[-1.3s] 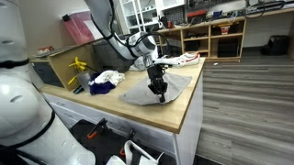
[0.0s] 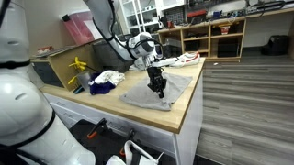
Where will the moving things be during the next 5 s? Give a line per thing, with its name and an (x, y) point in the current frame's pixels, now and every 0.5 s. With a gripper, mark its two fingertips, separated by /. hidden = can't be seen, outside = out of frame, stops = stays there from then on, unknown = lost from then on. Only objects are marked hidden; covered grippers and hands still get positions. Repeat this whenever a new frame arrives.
gripper: (163, 97)/(161, 98) (162, 97)/(162, 97) (162, 99)/(162, 99) (169, 101)/(169, 101) (167, 107)/(166, 107) (162, 116)/(162, 116) (163, 127)/(162, 127) (155, 100)/(155, 101) (156, 75)/(156, 75) (154, 78)/(154, 78) (153, 80)/(153, 80)

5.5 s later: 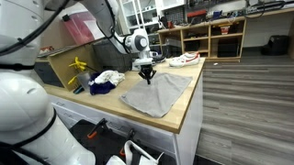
gripper: (150, 84)/(150, 84) (147, 85)/(147, 85) (144, 84)/(144, 84) (142, 84)/(142, 84) (149, 75)/(144, 76) (153, 71)/(150, 72) (153, 73)/(152, 73) (154, 75)/(154, 75) (155, 74)/(155, 74) (151, 74)/(150, 74) (154, 70)/(150, 70)

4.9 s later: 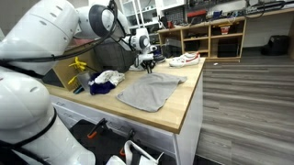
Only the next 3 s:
gripper: (151, 72)/(149, 73) (163, 65)/(154, 66) (167, 71)/(154, 72) (167, 72)/(152, 74) (157, 63)/(142, 65) (139, 57)/(125, 57) (132, 44)/(118, 46)

